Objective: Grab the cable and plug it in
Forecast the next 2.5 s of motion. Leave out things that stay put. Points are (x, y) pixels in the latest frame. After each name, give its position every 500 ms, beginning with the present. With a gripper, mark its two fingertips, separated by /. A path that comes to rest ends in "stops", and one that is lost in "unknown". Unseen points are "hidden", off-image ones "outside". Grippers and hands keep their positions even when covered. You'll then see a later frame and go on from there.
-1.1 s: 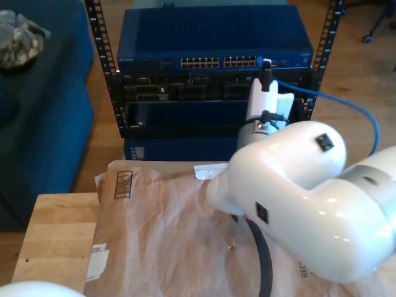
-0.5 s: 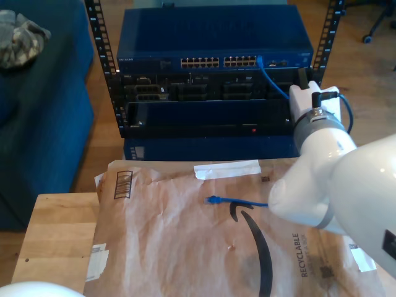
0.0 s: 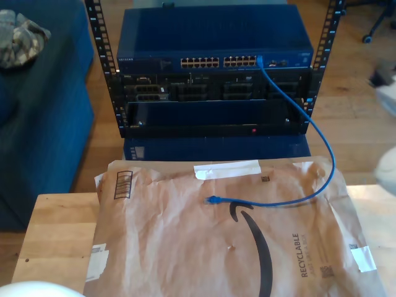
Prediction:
robot's right gripper: (376, 84)/outside outside outside outside outside outside

